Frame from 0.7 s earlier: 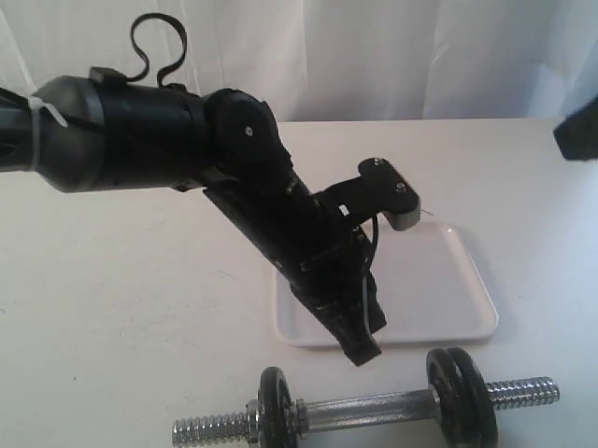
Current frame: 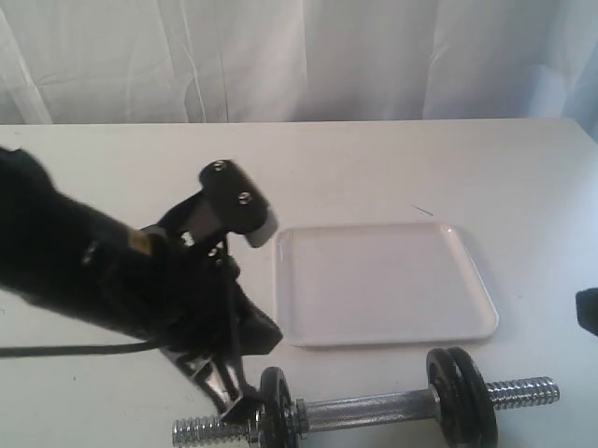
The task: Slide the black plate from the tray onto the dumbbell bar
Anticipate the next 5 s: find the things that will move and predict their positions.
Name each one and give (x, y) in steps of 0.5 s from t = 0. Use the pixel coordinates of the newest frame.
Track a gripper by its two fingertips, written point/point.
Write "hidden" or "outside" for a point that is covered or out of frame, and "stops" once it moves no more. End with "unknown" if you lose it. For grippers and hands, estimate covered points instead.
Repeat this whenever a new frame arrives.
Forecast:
robot's left gripper: (283, 321)/(285, 324) (166, 282)/(169, 286) (75, 269)/(79, 272) (2, 232)/(7, 235) outside outside stops
robot's right gripper: (574, 313)/(574, 313) (587, 348)/(587, 348) (586, 349)/(586, 349) (586, 349)/(586, 349) (586, 349)/(586, 349) (586, 349)/(586, 349) outside outside outside stops

